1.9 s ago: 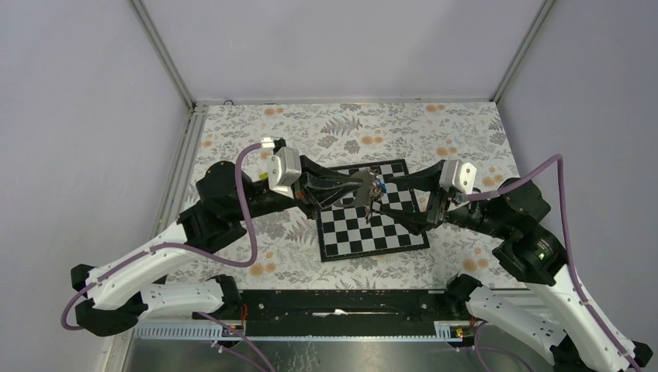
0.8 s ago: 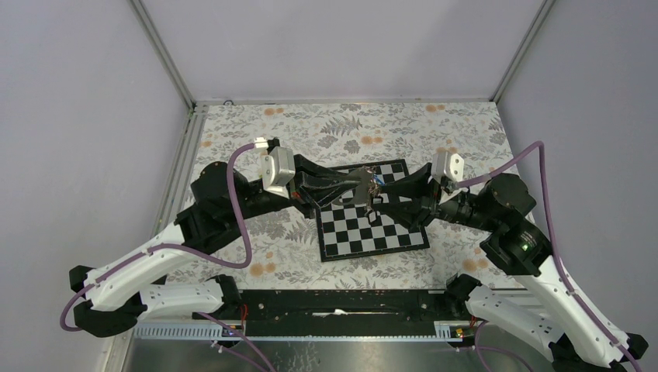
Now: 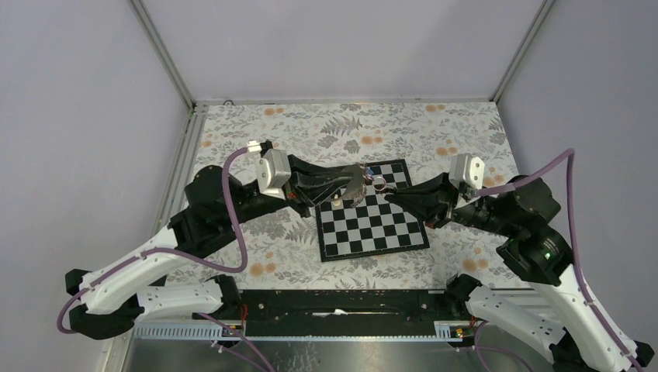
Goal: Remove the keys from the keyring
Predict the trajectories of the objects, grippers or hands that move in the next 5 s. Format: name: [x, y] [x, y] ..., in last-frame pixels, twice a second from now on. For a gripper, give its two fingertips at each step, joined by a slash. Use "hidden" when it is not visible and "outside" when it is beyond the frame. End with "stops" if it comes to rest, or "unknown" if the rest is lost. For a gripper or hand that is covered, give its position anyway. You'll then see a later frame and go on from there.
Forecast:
metal keyring plate with keys: [354, 187] [354, 188] [395, 203] [388, 201] [381, 198] [389, 203] [385, 205] [382, 206] [388, 201] [383, 203] [380, 206]
robot's left gripper: [353, 173]/[353, 174] [352, 176]/[353, 178] [356, 181]/[362, 200] [353, 171]/[364, 211] [362, 174]/[367, 200] [380, 184]/[382, 206] [385, 187]/[385, 208] [385, 185]/[387, 206] [384, 179]/[387, 203] [384, 180]/[387, 194] [384, 181]/[387, 194]
robot's right gripper: [384, 193]/[384, 193] [390, 188]/[390, 188] [398, 185]/[398, 185] [398, 186]/[398, 186] [396, 186]/[396, 186] [393, 186]/[393, 186] [392, 187]/[392, 187] stops

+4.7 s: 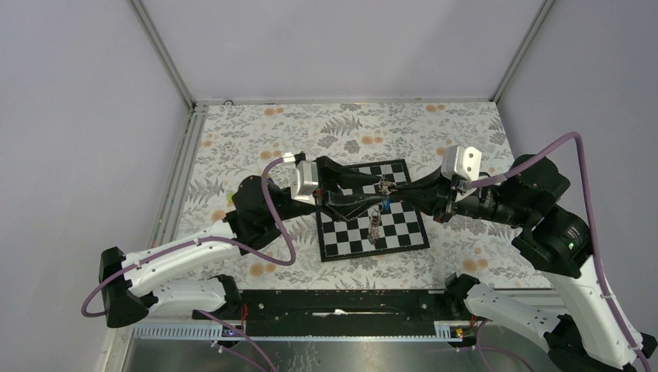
metal keyring plate with keys: [379, 206] [380, 207] [381, 207] [378, 205] [375, 204] [372, 201] [369, 199] stops
robot's left gripper: [384, 179]/[387, 195] [384, 180]/[387, 196] [386, 191]/[387, 192] [385, 192]/[386, 193] [378, 189]/[378, 190] [374, 183]/[375, 183] [372, 181]/[372, 181] [369, 176]/[369, 176] [369, 175]/[369, 176] [370, 177]/[370, 178] [371, 181]/[371, 182]
robot's right gripper: [389, 190]/[389, 190] [390, 191]/[390, 191] [390, 191]/[390, 191] [395, 192]/[395, 192] [395, 191]/[395, 191] [392, 195]/[392, 195] [390, 200]/[391, 198] [388, 203]/[389, 198] [377, 207]/[379, 198] [370, 206]/[371, 195] [367, 204]/[370, 189]

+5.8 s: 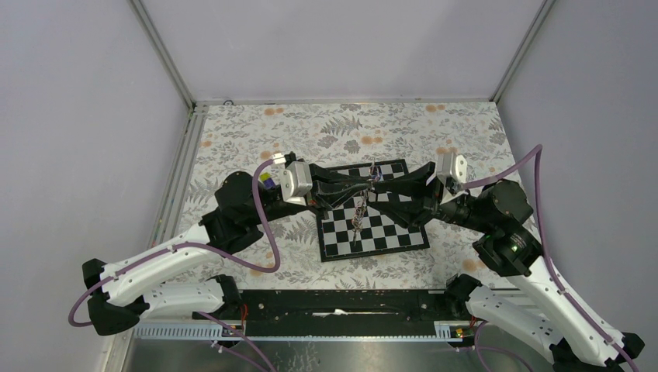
robot's right gripper: [369, 201]/[373, 184] [370, 202]/[375, 184] [371, 201]/[376, 183] [368, 201]/[373, 183] [366, 199]/[370, 185] [366, 191]/[366, 191] [373, 191]/[373, 191] [377, 191]/[377, 191] stops

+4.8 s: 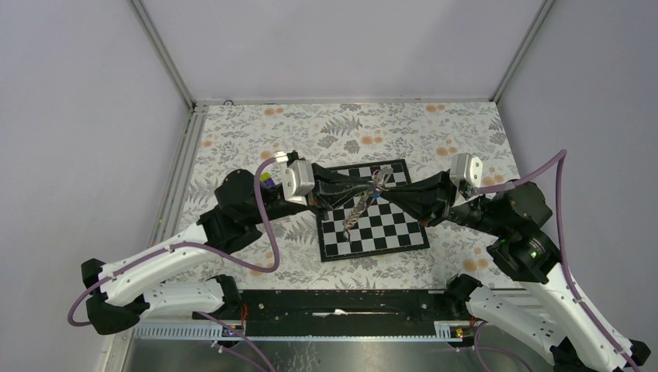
robot's right gripper: [381, 191]/[381, 191] [381, 195]/[382, 189] [380, 200]/[383, 188] [370, 200]/[376, 179] [366, 201]/[372, 181] [365, 200]/[371, 179] [365, 199]/[370, 180] [369, 201]/[373, 184] [369, 199]/[373, 181] [367, 196]/[369, 183] [368, 189]/[370, 182]

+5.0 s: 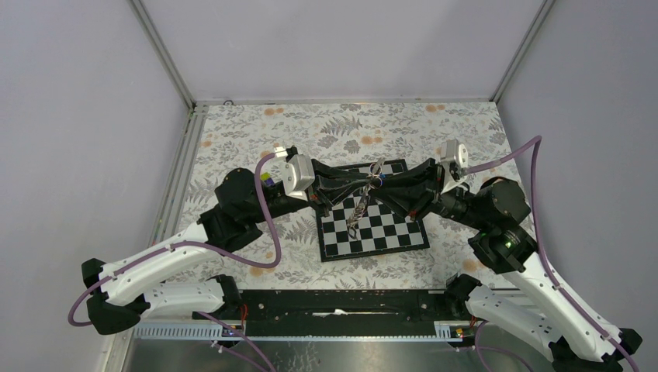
metal keyring plate with keys: [365, 194] [365, 194] [366, 193] [370, 196] [376, 203] [382, 211] stops
robot's left gripper: [371, 178]/[371, 178] [371, 178]/[371, 178] [370, 176]/[370, 177] [368, 176]/[368, 177] [365, 170]/[369, 179] [349, 162]/[358, 184] [365, 174]/[371, 194] [378, 184]/[382, 199] [382, 187]/[385, 203] [386, 191]/[387, 199] [384, 189]/[384, 190]
robot's right gripper: [368, 189]/[370, 181] [368, 187]/[371, 179] [370, 186]/[372, 181] [371, 185]/[371, 183] [373, 182]/[373, 181] [387, 190]/[387, 190] [394, 193]/[394, 193] [396, 197]/[396, 197] [392, 193]/[392, 192] stops

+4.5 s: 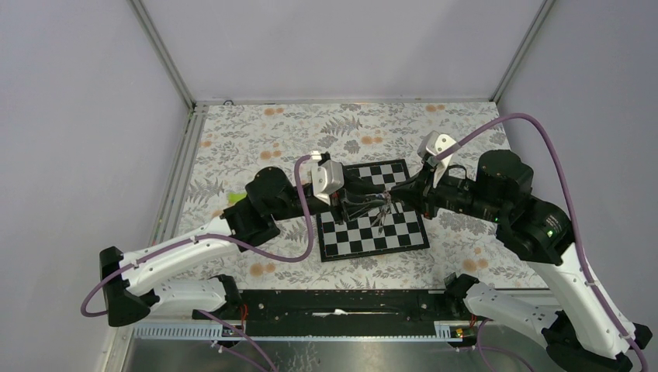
robot's left gripper: [385, 191]/[387, 200] [384, 189]/[384, 190] [377, 174]/[385, 192] [379, 168]/[389, 195] [387, 173]/[396, 198] [385, 180]/[391, 195] [386, 186]/[386, 187] [382, 185]/[382, 186] [380, 186]/[380, 187] [379, 188]/[380, 189] [378, 192]/[379, 193]

